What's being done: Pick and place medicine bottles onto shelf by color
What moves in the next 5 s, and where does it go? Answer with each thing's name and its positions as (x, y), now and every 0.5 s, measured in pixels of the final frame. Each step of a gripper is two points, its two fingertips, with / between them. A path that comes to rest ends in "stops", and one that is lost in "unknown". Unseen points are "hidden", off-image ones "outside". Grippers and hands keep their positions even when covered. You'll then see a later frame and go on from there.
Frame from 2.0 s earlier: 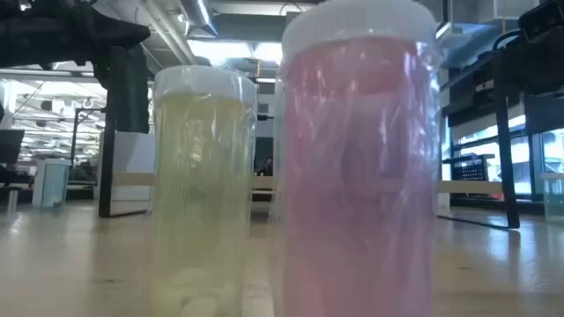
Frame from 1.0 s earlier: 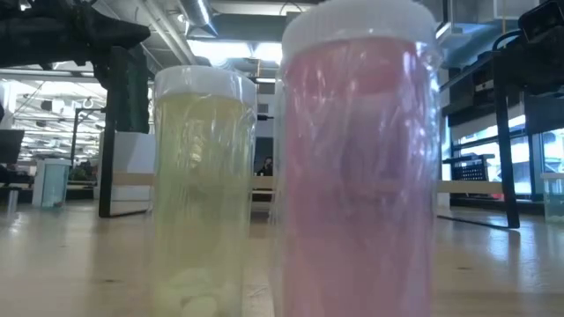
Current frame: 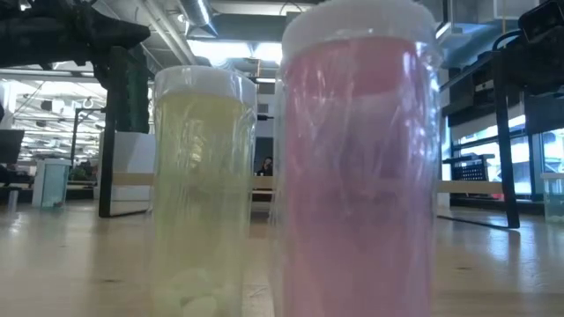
robot's left gripper: (151, 32)/(151, 32) (147, 15)/(147, 15) outside outside outside outside outside outside outside outside outside
robot's right gripper: (483, 59)/(481, 61) (483, 59)/(481, 61) (483, 59)/(481, 61) (474, 59)/(471, 60) (488, 3)/(485, 5) outside outside stops

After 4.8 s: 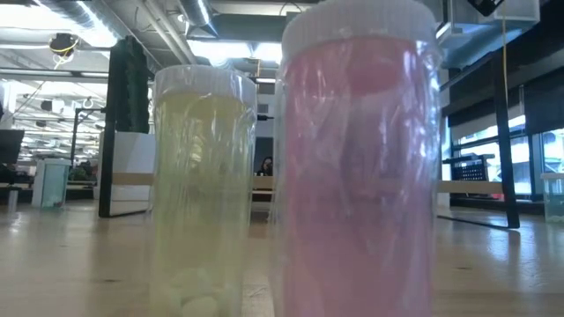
robot's left gripper: outside (26, 1)/(26, 1) (41, 31)/(41, 31) (41, 44)/(40, 43) (60, 56)/(41, 32) (64, 69)/(29, 46) (62, 78)/(39, 55) (42, 103)/(80, 91) (28, 123)/(86, 116) (17, 142)/(79, 138) (32, 155)/(97, 149)

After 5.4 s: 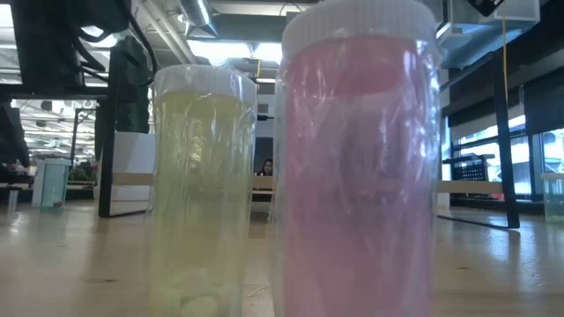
robot's left gripper: (30, 167)/(97, 162) (34, 169)/(100, 165) (36, 170)/(101, 166) (38, 171)/(103, 166) (34, 171)/(100, 167) (32, 177)/(99, 173) (39, 176)/(94, 174) (35, 176)/(86, 175) (38, 176)/(80, 175) (45, 176)/(74, 175) (46, 175)/(72, 175)

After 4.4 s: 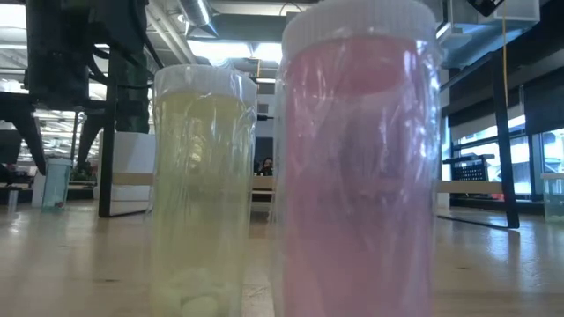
light blue medicine bottle: (56, 184) (56, 184) (56, 183) (57, 183) (54, 183) (43, 171) (21, 145) (5, 106) hidden hidden hidden
robot's left gripper: (43, 176)/(75, 175) (46, 175)/(72, 175) (47, 175)/(72, 176) (50, 175)/(73, 176) (47, 175)/(69, 177) (43, 165)/(65, 165) (19, 139)/(37, 135) (5, 107)/(14, 95) (53, 12)/outside outside outside

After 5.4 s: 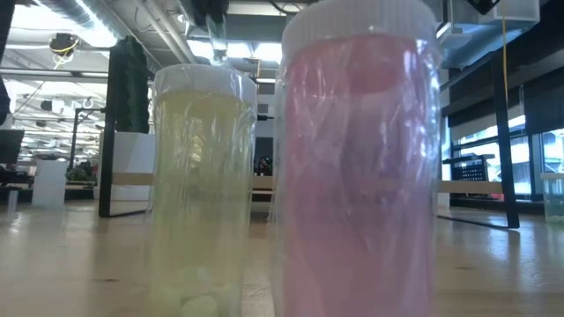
light blue medicine bottle: (217, 37) (228, 81) (232, 95) hidden hidden hidden hidden hidden hidden hidden hidden
robot's left gripper: (219, 35)/(219, 25) (230, 75)/(231, 68) (238, 85)/(240, 78) (222, 124)/(225, 121) (226, 135)/(227, 133) (227, 136)/(226, 133) (219, 151)/(217, 148) (218, 152)/(217, 150) (218, 153)/(216, 150) (219, 153)/(216, 149) (219, 147)/(217, 144)
robot's right gripper: outside outside outside/(459, 0) (450, 7)/(450, 8) stops

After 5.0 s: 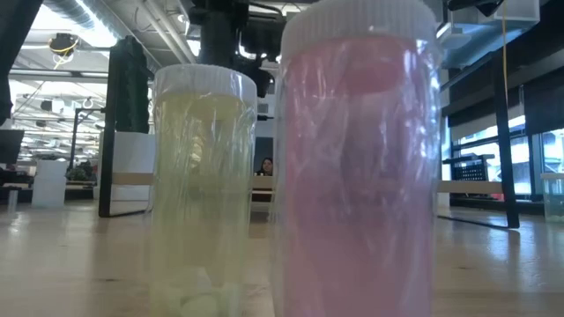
robot's left gripper: (219, 147)/(217, 144) (227, 112)/(226, 107) (216, 41)/(222, 30) (208, 14)/outside (211, 20)/(215, 8) (218, 31)/(226, 22) (221, 32)/(231, 24) stops
robot's right gripper: (450, 7)/(450, 8) (450, 7)/(450, 8) (450, 7)/(450, 8) (450, 7)/(450, 8) (430, 5)/(430, 6) (431, 40)/(432, 40) (441, 62)/(443, 62) (425, 74)/(439, 77) (426, 108)/(445, 107) (433, 148)/(454, 145) (429, 167)/(452, 165)

